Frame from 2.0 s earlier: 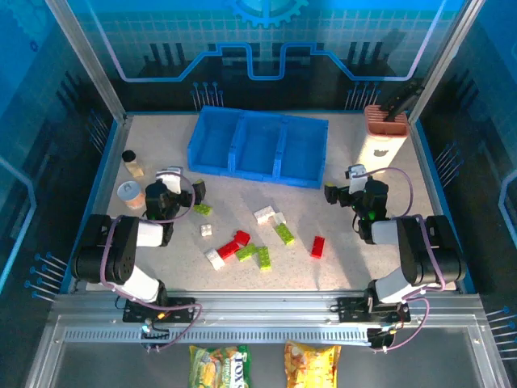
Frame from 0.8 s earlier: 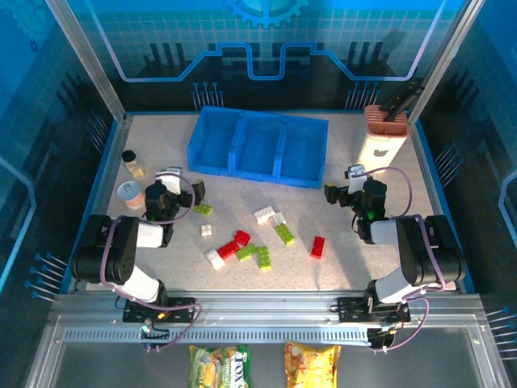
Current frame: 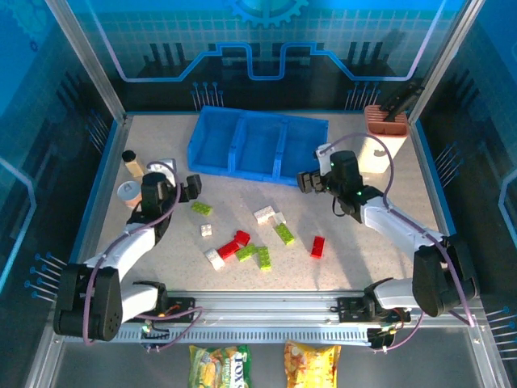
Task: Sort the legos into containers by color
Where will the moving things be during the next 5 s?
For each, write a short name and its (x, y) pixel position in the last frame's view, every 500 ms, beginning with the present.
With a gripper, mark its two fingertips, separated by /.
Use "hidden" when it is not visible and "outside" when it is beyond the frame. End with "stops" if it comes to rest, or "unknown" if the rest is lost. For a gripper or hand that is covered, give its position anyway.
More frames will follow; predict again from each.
long red lego brick: (317, 247) (317, 247) (317, 247) (317, 247) (317, 247) (317, 247) (317, 247) (317, 247) (316, 237) (314, 227) (312, 210)
robot's left gripper: (166, 179)/(194, 176) (179, 174)/(204, 167) (183, 186)/(208, 179) (182, 184)/(207, 178) (183, 171)/(208, 166) (182, 176)/(207, 172) stops
robot's right gripper: (302, 175)/(327, 166) (274, 202)/(295, 197) (282, 188)/(303, 189) (292, 174)/(312, 177) (293, 193)/(316, 193) (271, 223)/(294, 216) (297, 233)/(322, 232) (314, 244)/(334, 247) (309, 248)/(323, 251) (311, 246)/(320, 248) (311, 203)/(319, 204)

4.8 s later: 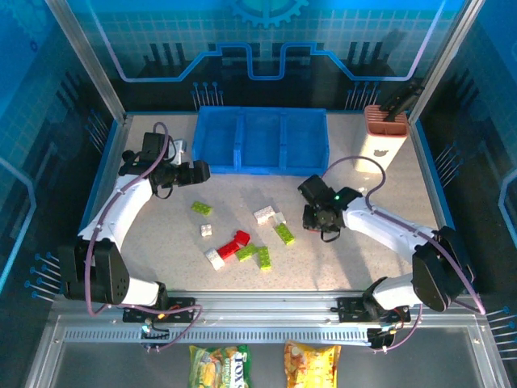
long red lego brick: (313, 221) (310, 193) (307, 164) (305, 154) (302, 157) (302, 157) hidden hidden (302, 157) stops
robot's left gripper: (181, 178)/(206, 173) (180, 178)/(204, 173) (179, 177)/(203, 173) (179, 177)/(203, 173) (179, 177)/(203, 173) (179, 177)/(203, 173) (179, 178)/(203, 173) (184, 185)/(208, 181) (209, 206)/(231, 203) (222, 221)/(245, 222) (233, 236)/(255, 239)
robot's right gripper: (310, 223)/(319, 225) (313, 179)/(320, 179) (306, 156)/(313, 156) (300, 158)/(306, 157) (298, 160)/(306, 160) (298, 156)/(308, 156) (301, 161)/(312, 160) (298, 189)/(309, 188) (301, 204)/(312, 203) (311, 213)/(322, 212) (316, 218)/(328, 217)

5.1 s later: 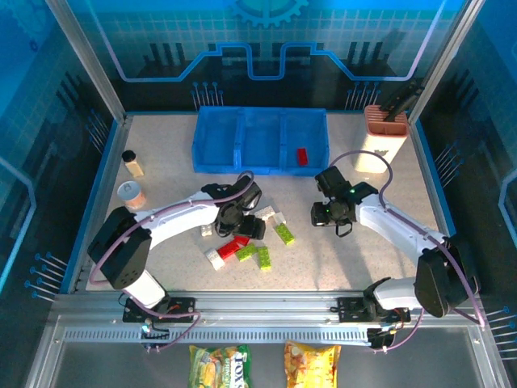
long white lego brick: (264, 215) hidden (264, 215) hidden (267, 213) (268, 213) (268, 213) (267, 212) (267, 207) (265, 204) (253, 190)
robot's left gripper: (236, 232)/(258, 236) (256, 209)/(273, 220) (258, 207)/(270, 221) (258, 210)/(268, 223) (258, 211)/(267, 222) (259, 211)/(267, 222) (260, 212)/(265, 219) (260, 211)/(265, 217) (260, 206)/(265, 212) (257, 203)/(263, 209) (253, 199)/(259, 204)
robot's right gripper: (317, 219)/(329, 219) (323, 217)/(335, 217) (329, 218)/(341, 218) stops

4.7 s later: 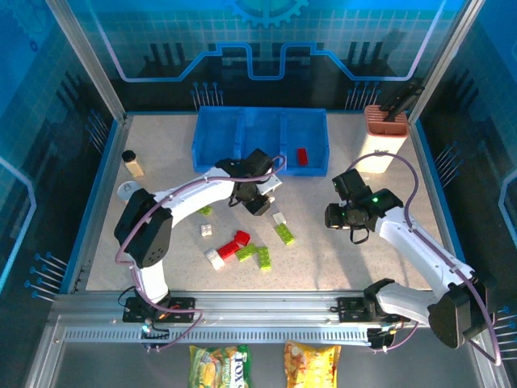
long white lego brick: (264, 203) (246, 182) (228, 160) (221, 150) (221, 147) (221, 151) stops
robot's left gripper: (257, 203)/(262, 209) (245, 193)/(251, 198) (218, 166)/(225, 169) (213, 148)/(221, 149) (217, 147)/(225, 147) (216, 155)/(225, 155) (213, 154)/(224, 155) (207, 146)/(219, 146) (201, 150)/(214, 150) (196, 156)/(208, 155) (193, 156)/(206, 157)
robot's right gripper: (331, 219)/(343, 220) (329, 219)/(342, 220) (328, 216)/(340, 217) (327, 215)/(340, 215) (327, 214)/(339, 215) (325, 216)/(338, 216) (323, 213)/(336, 213) (318, 214)/(331, 213) (309, 218)/(322, 216) (302, 219)/(315, 216) (297, 223)/(310, 219)

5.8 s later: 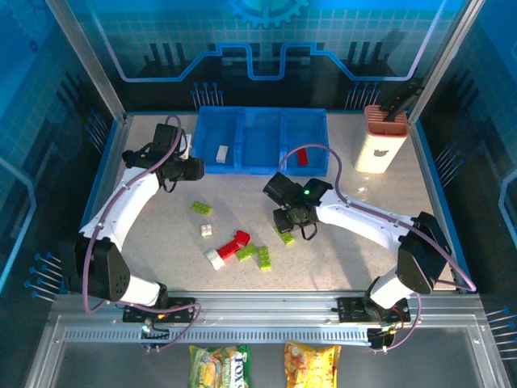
long green lego brick: (284, 234) (284, 234) (284, 234) (284, 234) (284, 234) (283, 235) (284, 234) (285, 229) (286, 209) (277, 182) (242, 163)
robot's right gripper: (284, 225)/(296, 220) (275, 223)/(287, 218) (275, 219)/(287, 214) (274, 226)/(287, 221) (280, 239)/(293, 233) (282, 239)/(290, 235) (281, 238)/(289, 234) (283, 232)/(291, 229) (283, 211)/(292, 208) (274, 185)/(283, 183) (236, 166)/(244, 164)

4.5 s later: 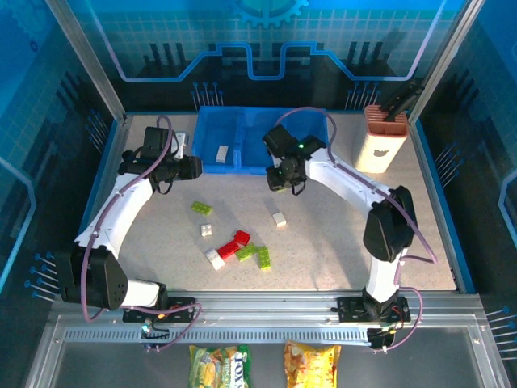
long green lego brick: (277, 182) (242, 163) (230, 154) (219, 144) (229, 133) (250, 139) (258, 156) stops
robot's left gripper: (185, 167)/(198, 167) (185, 167)/(198, 166) (183, 166)/(197, 165) (181, 164)/(195, 164) (181, 164)/(195, 164) (181, 164)/(195, 164) (181, 164)/(195, 164) (181, 164)/(195, 164) (184, 170)/(197, 170) (187, 179)/(201, 177) (199, 216)/(213, 213)
robot's right gripper: (275, 185)/(284, 183) (237, 166)/(244, 164) (209, 155)/(216, 154) (207, 152)/(214, 150) (227, 131)/(234, 130) (248, 142)/(255, 142) (256, 156)/(265, 156) (257, 155)/(268, 155) (261, 158)/(272, 157) (272, 196)/(283, 193) (278, 215)/(289, 212)

